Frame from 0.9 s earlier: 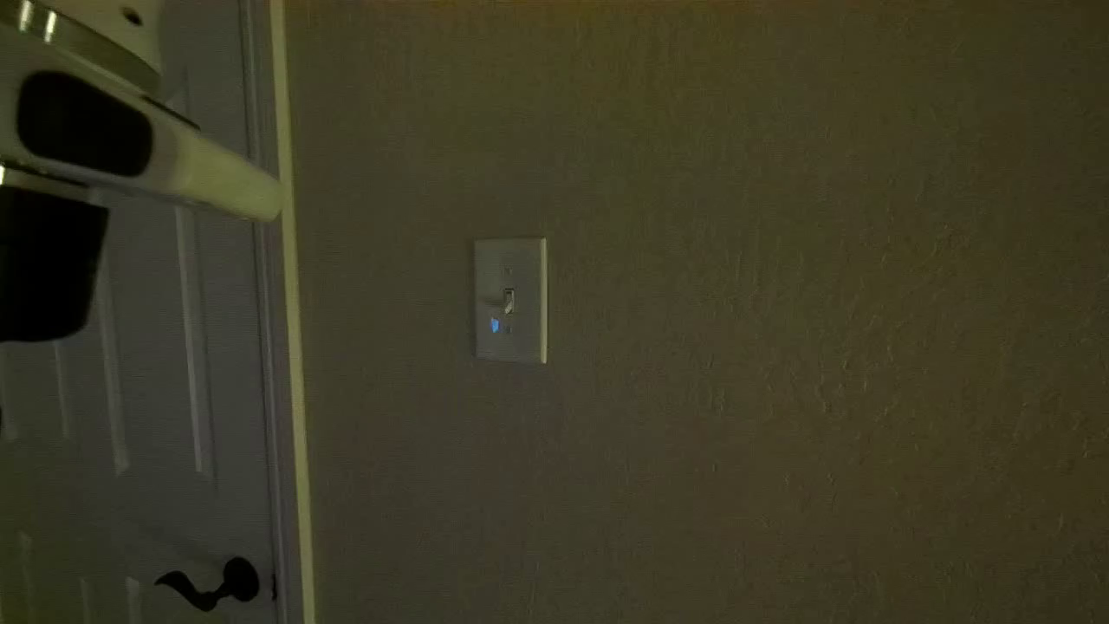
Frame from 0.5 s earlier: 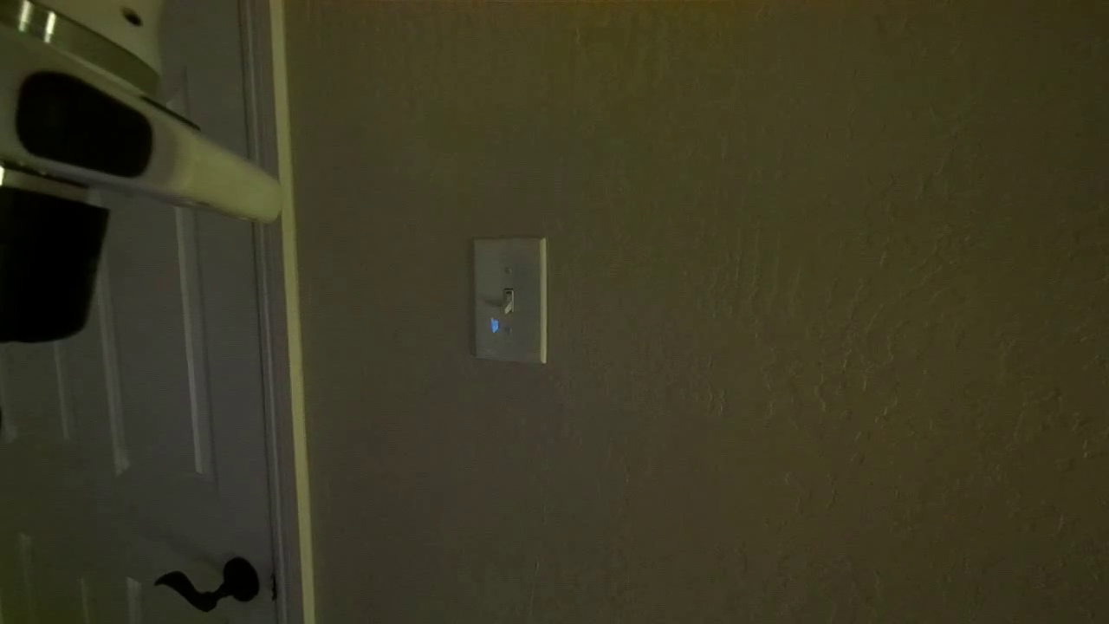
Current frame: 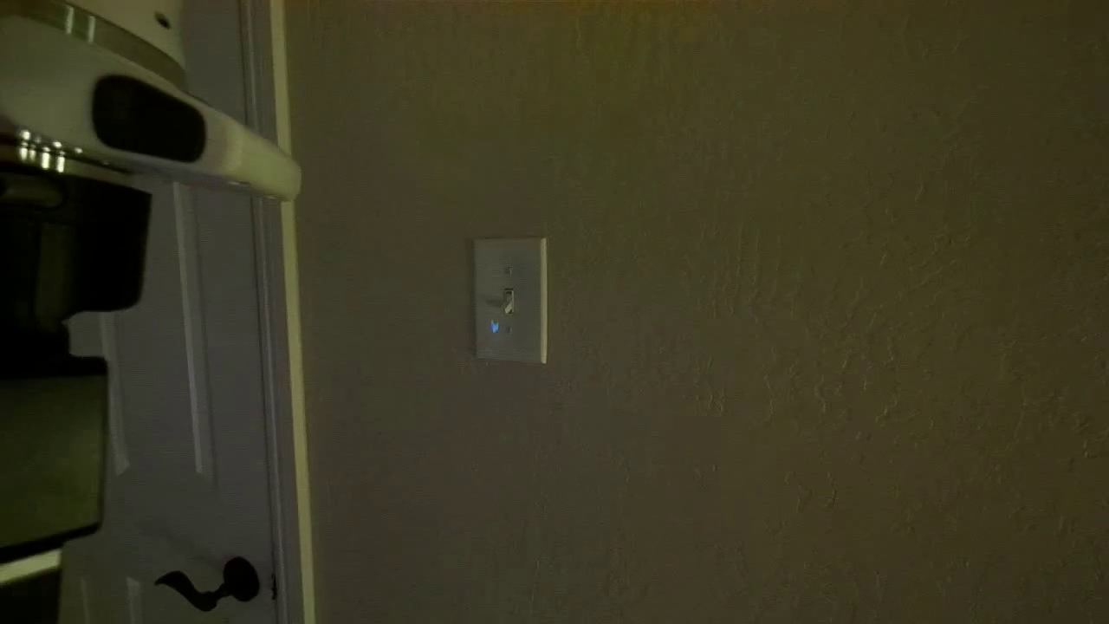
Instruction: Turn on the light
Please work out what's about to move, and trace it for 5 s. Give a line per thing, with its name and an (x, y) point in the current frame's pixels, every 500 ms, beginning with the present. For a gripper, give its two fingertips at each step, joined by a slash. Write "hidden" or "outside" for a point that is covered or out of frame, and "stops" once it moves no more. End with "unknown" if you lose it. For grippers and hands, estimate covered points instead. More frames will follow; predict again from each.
gripper: outside (312, 483)/(229, 450) (397, 421)/(315, 405) (425, 397)/(346, 382) (490, 349)/(422, 345) (508, 334)/(478, 334) (517, 342)/(513, 342) (523, 329)/(518, 329) (514, 347)/(508, 347) (504, 358)/(499, 358) (508, 343)/(503, 343)

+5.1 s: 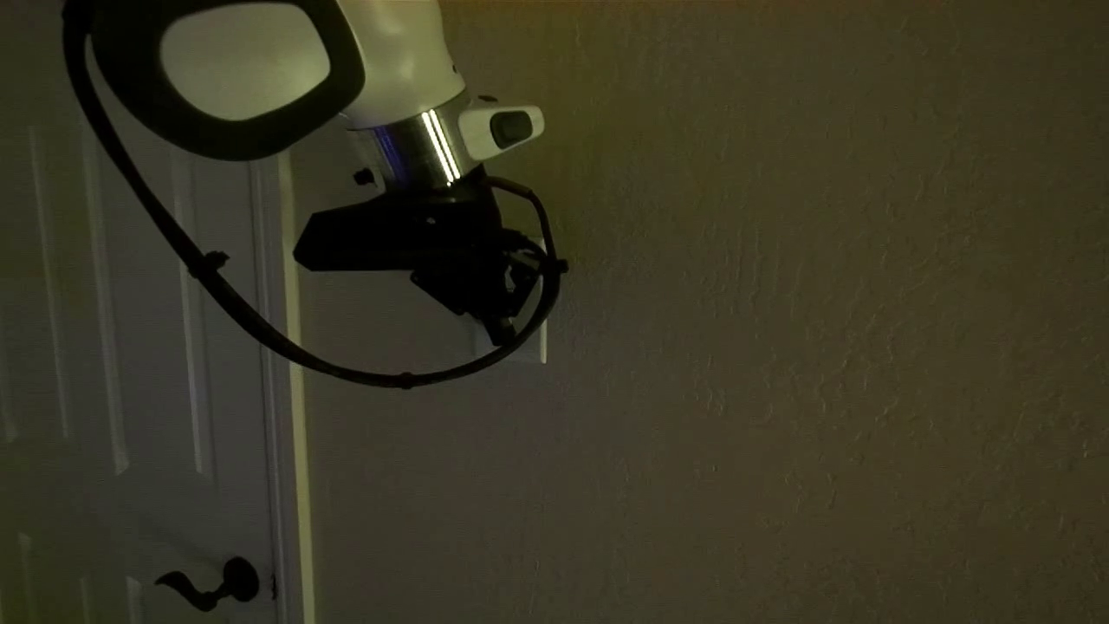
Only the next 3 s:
gripper: (508, 343)/(503, 342) (508, 330)/(503, 330) (509, 317)/(503, 317) (450, 391)/(445, 390) (410, 454)/(404, 453) (385, 447)/(343, 438) (400, 450)/(309, 428)

